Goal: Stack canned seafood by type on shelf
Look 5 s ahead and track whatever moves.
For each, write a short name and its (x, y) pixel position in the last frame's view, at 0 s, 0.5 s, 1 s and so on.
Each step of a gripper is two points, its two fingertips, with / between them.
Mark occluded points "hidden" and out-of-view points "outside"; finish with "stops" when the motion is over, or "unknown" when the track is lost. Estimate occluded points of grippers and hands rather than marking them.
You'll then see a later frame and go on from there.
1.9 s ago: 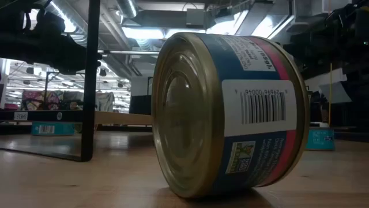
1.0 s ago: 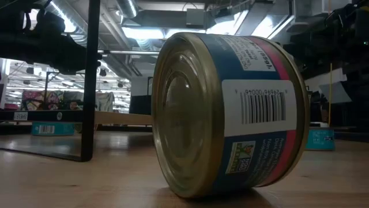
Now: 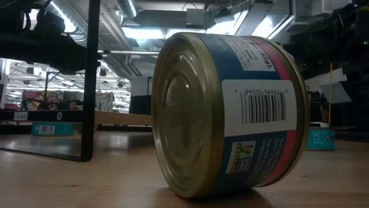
robot's right gripper: (290, 35)/(281, 44) (286, 6)/(280, 20) (248, 3)/(246, 14) (222, 10)/(220, 26) (210, 25)/(214, 44) (209, 38)/(217, 57) (210, 40)/(223, 57) (205, 37)/(218, 57) (199, 28)/(214, 54) (206, 41)/(226, 68) (213, 78)/(233, 98)

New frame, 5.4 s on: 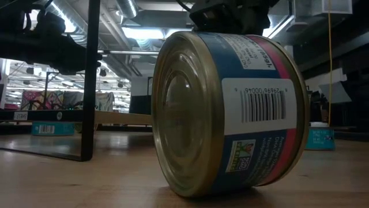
teal seafood can: hidden hidden hidden hidden (155, 66) (144, 97) (145, 101) (148, 101) (149, 102) (150, 104) (150, 108)
robot's right gripper: (216, 84)/(233, 100) (223, 85)/(231, 95) (211, 48)/(220, 61) (174, 27)/(182, 38) (153, 43)/(159, 53) (143, 74)/(150, 82) (145, 80)/(152, 88) (148, 82)/(157, 92) (150, 84)/(159, 94) (149, 83)/(161, 95) (161, 93)/(176, 104)

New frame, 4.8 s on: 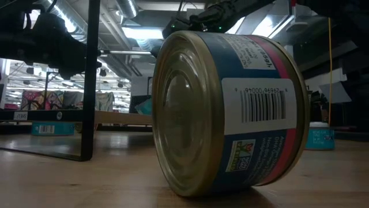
robot's left gripper: (102, 64)/(100, 54) (102, 64)/(100, 54) (96, 63)/(94, 55) (94, 57)/(92, 48) (94, 37)/(92, 25) (109, 33)/(107, 23) (90, 45)/(84, 38) (65, 66)/(57, 62) (64, 81)/(57, 80) (62, 94)/(57, 93) (62, 112)/(56, 112)
robot's right gripper: (155, 89)/(170, 101) (165, 94)/(179, 105) (174, 78)/(184, 88) (192, 50)/(196, 56) (212, 14)/(213, 20) outside outside (278, 18)/(274, 23) (276, 55)/(269, 60) (278, 70)/(271, 74) (278, 67)/(270, 73)

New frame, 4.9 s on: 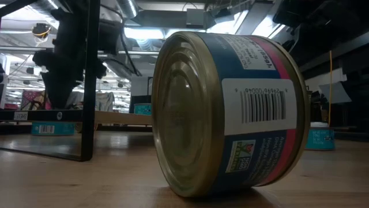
teal seafood can: (53, 127) (53, 127) (51, 127) (50, 127) (51, 127) (55, 127) (57, 127) (57, 127) (67, 122) (72, 119) (75, 115)
robot's left gripper: (60, 109)/(54, 109) (64, 118)/(59, 120) (61, 121)/(59, 125) (55, 123)/(53, 127) (53, 125)/(52, 125) (50, 123)/(50, 123) (56, 122)/(55, 122) (56, 121)/(56, 121) (67, 112)/(67, 112) (74, 108)/(74, 108) (72, 107)/(72, 107)

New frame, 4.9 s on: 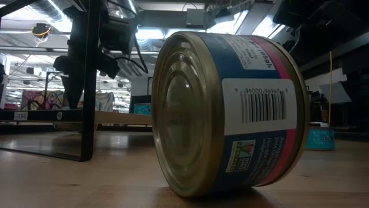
teal seafood can: (73, 118) (84, 103) (105, 91) (127, 85) (142, 83) (147, 89) (147, 95) stops
robot's left gripper: (73, 108)/(73, 108) (84, 93)/(84, 93) (106, 77)/(106, 77) (125, 74)/(125, 74) (143, 67)/(143, 67) (145, 86)/(145, 86) (145, 86)/(145, 86) (146, 86)/(144, 87) (147, 85)/(142, 88) (139, 82)/(130, 88) (104, 76)/(86, 77)

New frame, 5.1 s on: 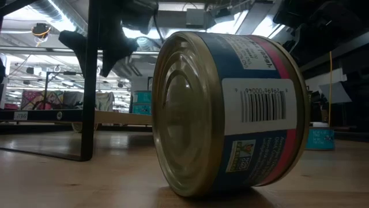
gold can with blue and pink label: (85, 118) (85, 118) (85, 118) (85, 118) (85, 118) (85, 117) (89, 111) (94, 97) (103, 86) (117, 89) (120, 93)
robot's left gripper: (104, 77)/(86, 78) (99, 86)/(84, 87) (96, 99)/(77, 101) (97, 104)/(79, 108) (95, 107)/(77, 110) (92, 110)/(81, 112) (94, 106)/(85, 109) (97, 85)/(88, 91) (104, 73)/(93, 80) (121, 73)/(110, 81) (121, 83)/(107, 93)

